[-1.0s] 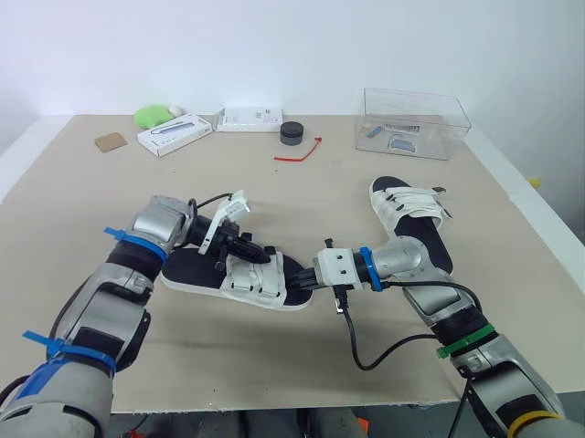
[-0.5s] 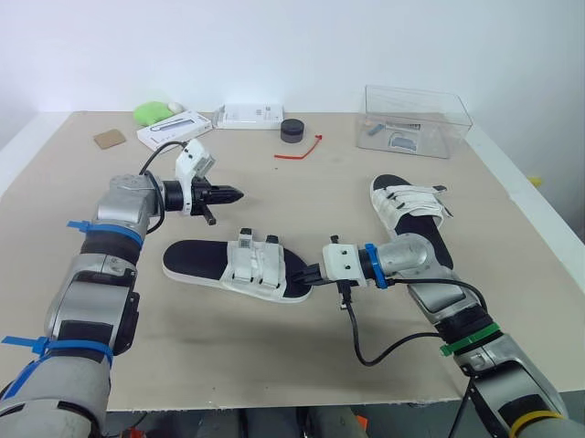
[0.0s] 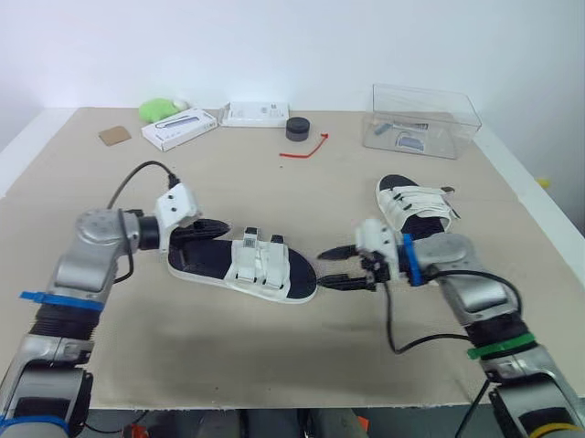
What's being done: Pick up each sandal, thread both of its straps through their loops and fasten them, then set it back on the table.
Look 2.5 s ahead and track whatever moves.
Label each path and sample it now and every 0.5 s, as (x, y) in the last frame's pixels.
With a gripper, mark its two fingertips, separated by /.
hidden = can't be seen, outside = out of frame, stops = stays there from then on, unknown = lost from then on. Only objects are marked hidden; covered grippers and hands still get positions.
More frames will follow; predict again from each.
black sandal with white straps: (243, 269) (246, 270) (250, 269) (214, 246) (158, 219) (159, 220)
left gripper: (229, 225)/(229, 228) (250, 229)/(246, 247) (262, 240)/(258, 254) (222, 220)/(221, 227) (152, 186)/(164, 197) (146, 183)/(169, 203)
right gripper: (317, 256)/(316, 281) (349, 223)/(341, 255) (359, 213)/(349, 248) (352, 211)/(341, 247) (346, 205)/(333, 241) (342, 204)/(330, 240)

